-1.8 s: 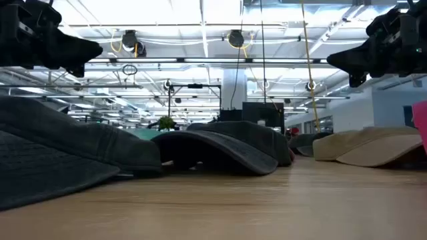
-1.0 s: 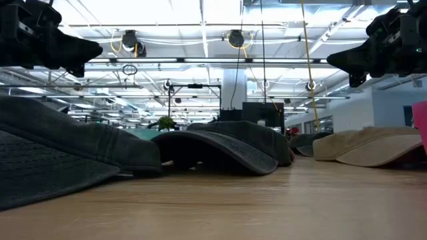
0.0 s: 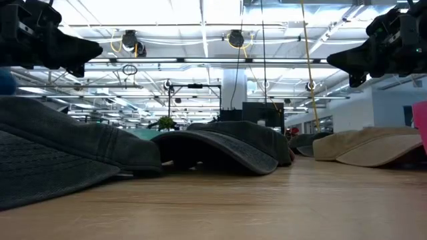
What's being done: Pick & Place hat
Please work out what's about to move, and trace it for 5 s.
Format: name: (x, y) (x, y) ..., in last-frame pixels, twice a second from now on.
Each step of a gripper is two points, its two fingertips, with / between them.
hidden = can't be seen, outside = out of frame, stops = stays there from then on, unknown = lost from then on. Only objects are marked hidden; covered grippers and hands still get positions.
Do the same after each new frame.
robot's left gripper: (104, 50)/(101, 47) (104, 50)/(101, 47) (104, 50)/(101, 47) (104, 50)/(101, 47) (104, 50)/(101, 47) (104, 50)/(101, 47) (104, 49)/(101, 47) (103, 31)/(99, 27) (100, 29)/(97, 24) (99, 33)/(95, 27) (102, 38)/(99, 33)
robot's right gripper: (329, 68)/(329, 68) (329, 68)/(329, 68) (329, 68)/(329, 68) (329, 68)/(329, 68) (329, 68)/(329, 68) (329, 68)/(329, 68) (329, 67)/(329, 67) (329, 47)/(329, 47) (329, 49)/(329, 50) (318, 57)/(316, 63) (324, 77)/(321, 82)

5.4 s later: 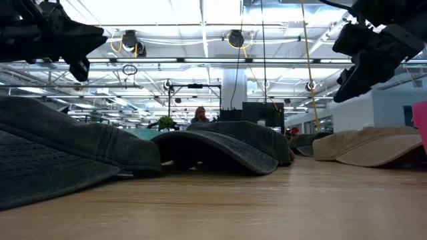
tan baseball cap: (374, 147) (374, 147) (374, 147) (374, 147) (374, 147) (376, 147) (364, 129) (375, 99) (386, 69) (400, 58) (416, 68)
robot's right gripper: (340, 87)/(336, 92) (354, 91)/(348, 96) (359, 98)/(350, 103) (394, 113)/(383, 115) (389, 127)/(380, 129) (392, 130)/(388, 132) (367, 97)/(367, 97) (361, 54)/(361, 54) (413, 21)/(413, 21) outside outside

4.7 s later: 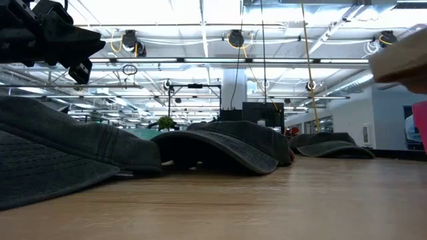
tan baseball cap: (407, 61) (422, 72) hidden hidden hidden hidden hidden hidden hidden hidden hidden
robot's left gripper: (106, 43)/(102, 38) (107, 44)/(103, 39) (107, 44)/(103, 39) (107, 42)/(103, 37) (108, 40)/(105, 34) (110, 33)/(107, 28) (118, 40)/(115, 35) (146, 32)/(143, 28) (161, 15)/(160, 11) (167, 19)/(166, 16) (172, 27)/(170, 24)
robot's right gripper: outside outside outside outside outside outside outside (317, 17)/(314, 27) (252, 61)/(253, 66) (243, 70)/(245, 74) (218, 69)/(219, 72)

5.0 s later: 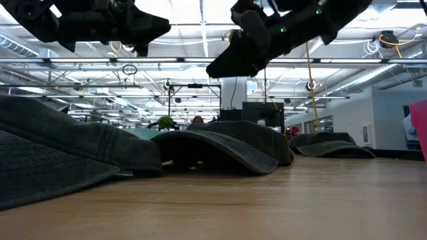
robot's left gripper: (172, 27)/(170, 24) (167, 20)/(166, 16) (172, 35)/(171, 30) (172, 27)/(171, 22) (172, 40)/(171, 36) (161, 77)/(163, 74) (156, 80)/(158, 78) (157, 124)/(158, 125) (172, 128)/(175, 139) (170, 132)/(172, 147) (163, 124)/(159, 139)
robot's right gripper: (218, 69)/(219, 72) (222, 83)/(223, 86) (235, 98)/(235, 99) (238, 98)/(237, 100) (242, 102)/(241, 103) (242, 101)/(241, 103) (241, 101)/(240, 103) (238, 98)/(238, 100) (242, 74)/(241, 77) (252, 69)/(250, 72) (261, 76)/(258, 79)

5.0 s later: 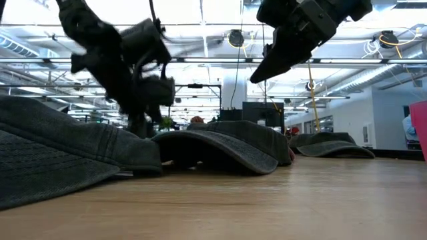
tan baseball cap: hidden hidden hidden (188, 139) (202, 117) (214, 95) (214, 94) (212, 96) (208, 99) (206, 100) (203, 99)
faded red baseball cap: (255, 144) (255, 144) (255, 144) (266, 144) (292, 145) (301, 145) (303, 145) (303, 145) (303, 145) (305, 145) (307, 145)
robot's left gripper: (163, 124)/(159, 139) (161, 137)/(154, 152) (168, 131)/(165, 143) (174, 130)/(174, 131) (182, 90)/(182, 91) (188, 69)/(189, 70) (190, 64)/(191, 65) (194, 60)/(194, 60) (196, 60)/(196, 60) (196, 59)/(197, 60) (195, 55)/(197, 56)
robot's right gripper: (261, 76)/(258, 79) (267, 49)/(263, 54) (269, 47)/(265, 52) (271, 49)/(267, 54) (281, 64)/(276, 68) (246, 25)/(245, 27) (224, 31)/(227, 29) (216, 43)/(221, 40) (214, 56)/(218, 54) (217, 61)/(219, 60) (216, 57)/(216, 56)

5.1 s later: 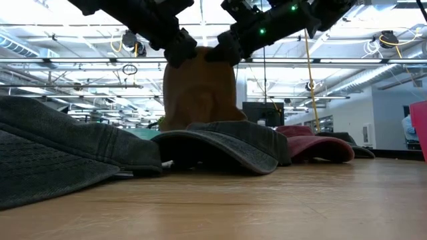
tan baseball cap: (202, 99) (223, 72) (244, 45) (278, 36) (322, 39) (365, 43) (403, 53) hidden hidden hidden hidden
robot's left gripper: (194, 53)/(195, 55) (172, 18)/(179, 22) (158, 13)/(167, 15) (165, 20)/(173, 18) (164, 22)/(172, 20) (162, 29)/(169, 28) (164, 30)/(171, 28) stops
robot's right gripper: (215, 56)/(216, 55) (228, 25)/(228, 25) outside outside outside outside outside outside outside outside outside

